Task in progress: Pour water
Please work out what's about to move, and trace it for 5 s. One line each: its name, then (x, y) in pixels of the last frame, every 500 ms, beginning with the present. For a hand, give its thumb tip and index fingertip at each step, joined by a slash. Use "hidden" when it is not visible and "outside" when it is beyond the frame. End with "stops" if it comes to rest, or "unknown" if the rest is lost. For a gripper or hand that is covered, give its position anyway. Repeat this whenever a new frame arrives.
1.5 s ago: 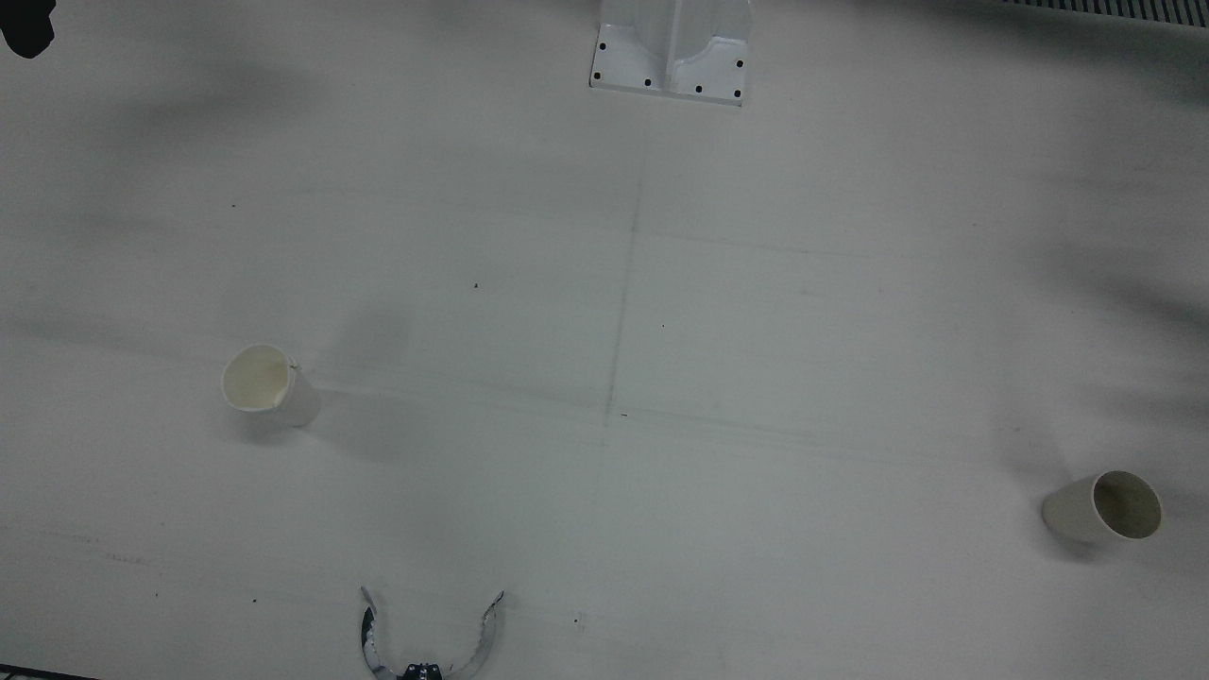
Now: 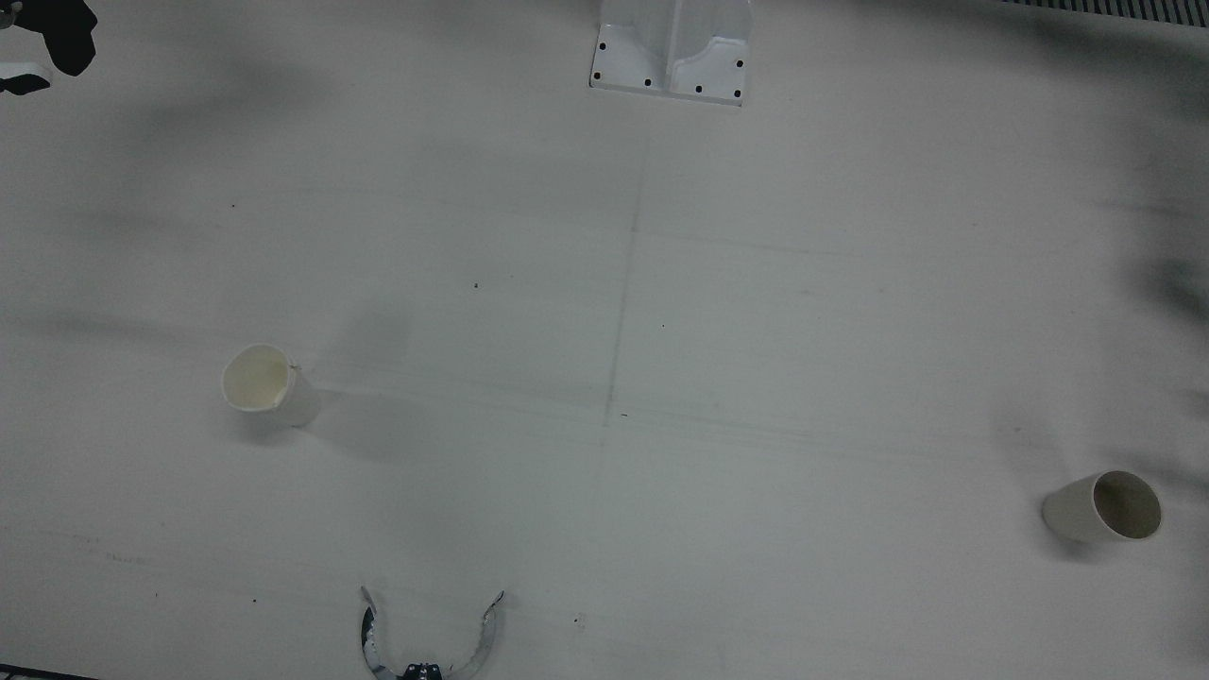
beige paper cup: (1101, 508) (1101, 508) (1101, 508) (1101, 508) (1101, 508) (1102, 513) (1103, 520) (1120, 509) (1152, 506) hidden hidden
left robot hand: (49, 83)/(0, 198) (56, 88)/(0, 208) (64, 93)/(0, 217) (68, 96)/(0, 223) (66, 95)/(0, 223) (65, 96)/(0, 224) (64, 98)/(0, 226) (68, 92)/(0, 224) (69, 96)/(0, 228) (89, 131)/(0, 263) (131, 185)/(0, 320)
right robot hand: outside outside outside (1099, 416)/(1152, 624) (1078, 416)/(1123, 622) (1071, 444)/(1101, 600) (1068, 482)/(1081, 572) (1070, 464)/(1082, 539) (1093, 454)/(1108, 527) outside outside

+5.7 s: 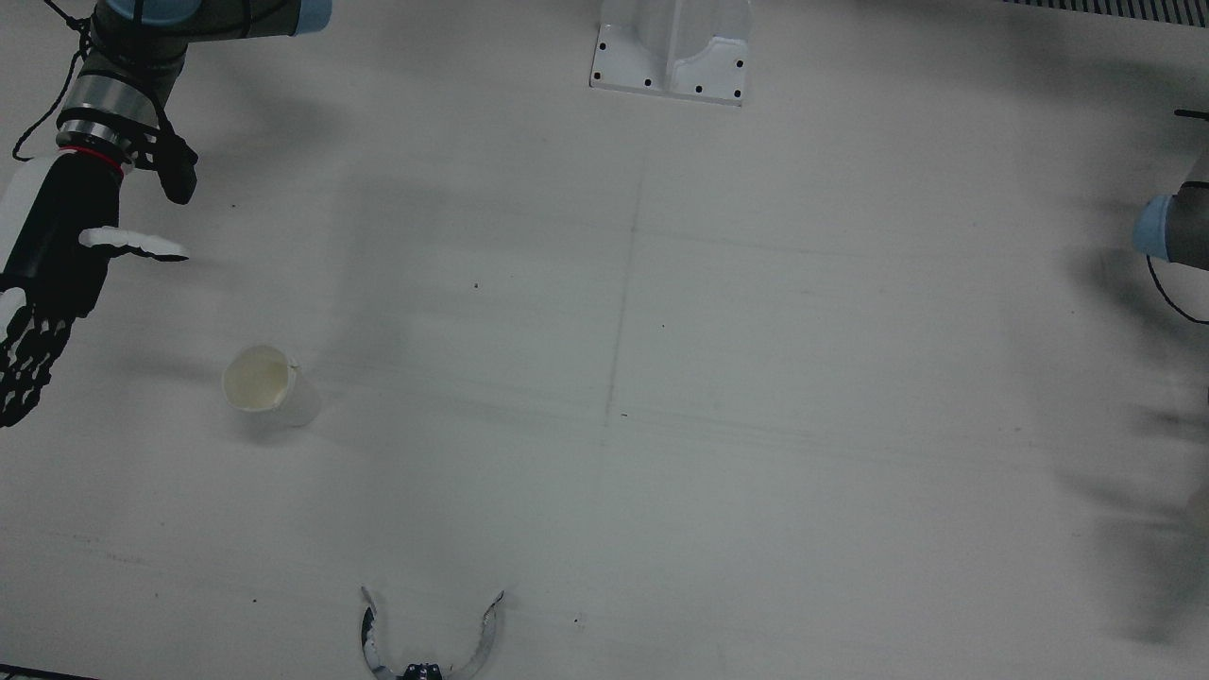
white paper cup: (270, 385) (270, 385) (270, 385) (270, 385) (271, 385) (271, 384) (273, 383) (278, 375) (280, 364) (271, 344) (262, 324)
left robot hand: (187, 257)/(0, 397) (224, 294)/(32, 437) (262, 311)/(84, 450) (300, 324)/(140, 457) (314, 334)/(156, 466) (327, 343)/(169, 475) (338, 352)/(188, 479) (336, 362)/(257, 436) (334, 366)/(310, 398) (333, 348)/(305, 380) (333, 330)/(299, 362)

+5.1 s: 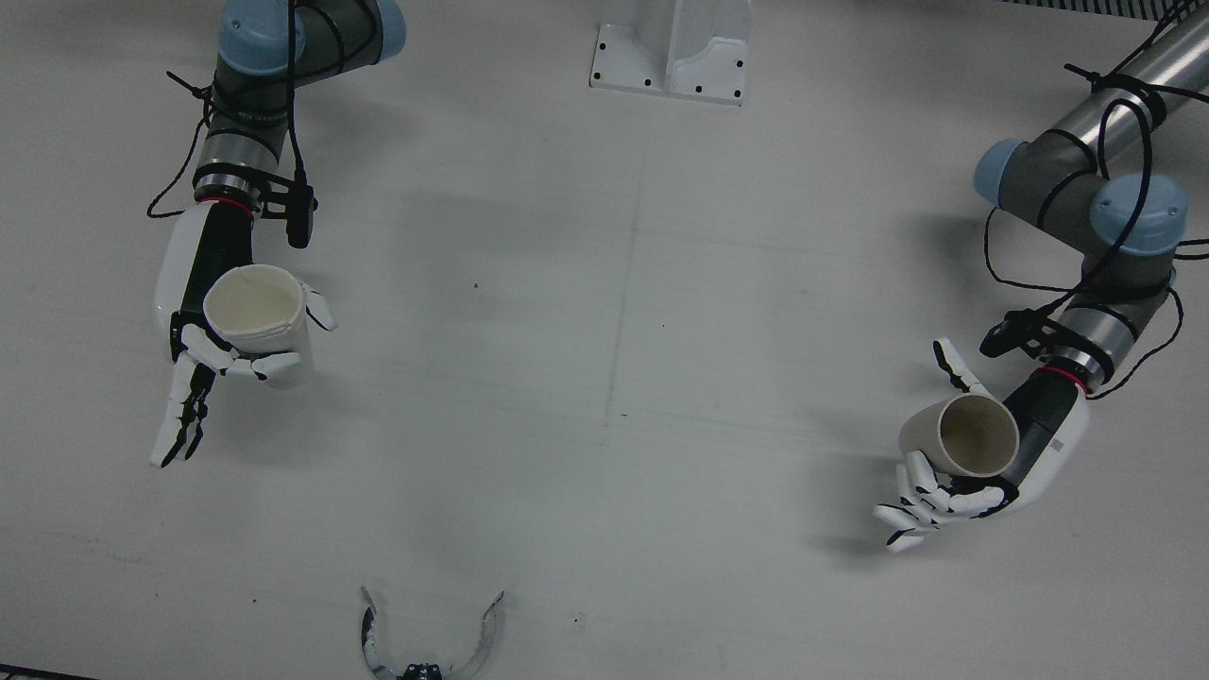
white paper cup: (261, 321) (273, 260) (330, 219) (395, 182) (451, 151) (474, 144) (480, 143) (459, 166) (483, 262) (501, 330) (502, 320)
beige paper cup: (960, 436) (835, 371) (765, 314) (708, 258) (662, 214) (659, 210) (660, 211) (700, 236) (917, 346) (1077, 427) hidden
left robot hand: (332, 327)/(299, 359) (361, 266)/(316, 293) (414, 233)/(373, 253) (471, 206)/(438, 218) (515, 180)/(495, 189) (510, 158)/(522, 183) (506, 154)/(524, 185) (486, 179)/(454, 207) (366, 179)/(275, 261) (273, 184)/(141, 305) (257, 201)/(130, 321)
right robot hand: (939, 338)/(912, 453) (827, 277)/(789, 384) (765, 227)/(719, 334) (715, 179)/(661, 287) (676, 141)/(615, 250) (673, 138)/(611, 246) (672, 139)/(611, 247) (705, 161)/(651, 273) (892, 261)/(868, 375) (1030, 334)/(1028, 450) outside

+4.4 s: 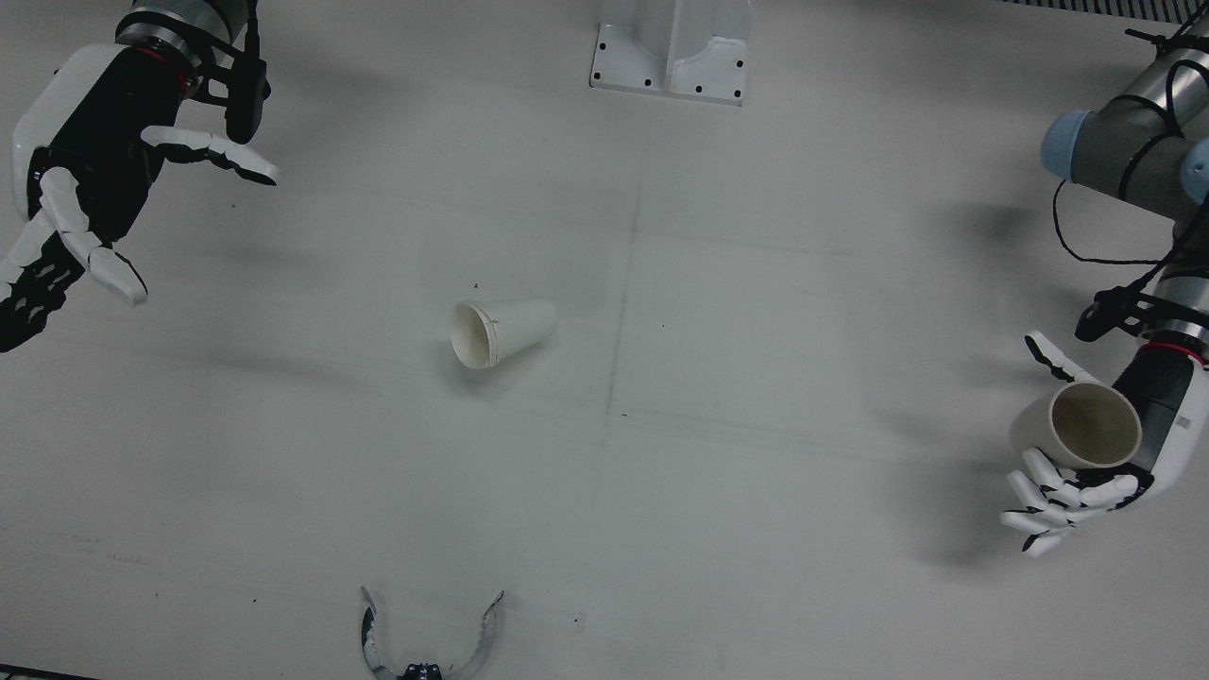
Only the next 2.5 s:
white paper cup: (501, 332) (502, 322) (504, 312) stops
left robot hand: (278, 179)/(144, 300) (261, 196)/(133, 316) (244, 213)/(122, 332) (238, 224)/(121, 342) (247, 225)/(134, 342) (255, 227)/(147, 342)

